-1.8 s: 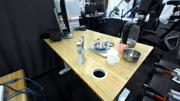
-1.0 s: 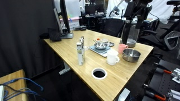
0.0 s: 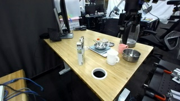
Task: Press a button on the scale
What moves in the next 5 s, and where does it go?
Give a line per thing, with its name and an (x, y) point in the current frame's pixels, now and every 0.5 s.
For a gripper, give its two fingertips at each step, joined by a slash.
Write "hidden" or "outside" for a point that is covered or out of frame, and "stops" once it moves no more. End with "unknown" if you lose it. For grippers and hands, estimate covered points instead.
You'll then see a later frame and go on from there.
gripper: (132, 32)/(123, 34) (127, 36)/(119, 39) (121, 40)/(117, 41) (117, 41)/(117, 41) (117, 41)/(117, 41) (117, 41)/(117, 41) (117, 41)/(117, 41) (117, 42)/(116, 42) (116, 43)/(115, 43) (115, 42)/(115, 42) (117, 43)/(117, 43)

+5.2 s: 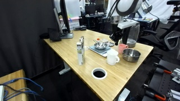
gripper: (116, 45)/(116, 45) (114, 47)/(114, 47) (113, 48)/(113, 48) (113, 49)/(113, 49) stops

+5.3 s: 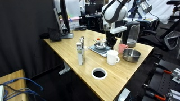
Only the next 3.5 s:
gripper: (112, 50)/(112, 50) (112, 50)/(112, 50) (112, 50)/(112, 50) (110, 46)/(110, 46) (111, 40)/(111, 40) (111, 37)/(111, 37) (113, 35)/(111, 36) unknown

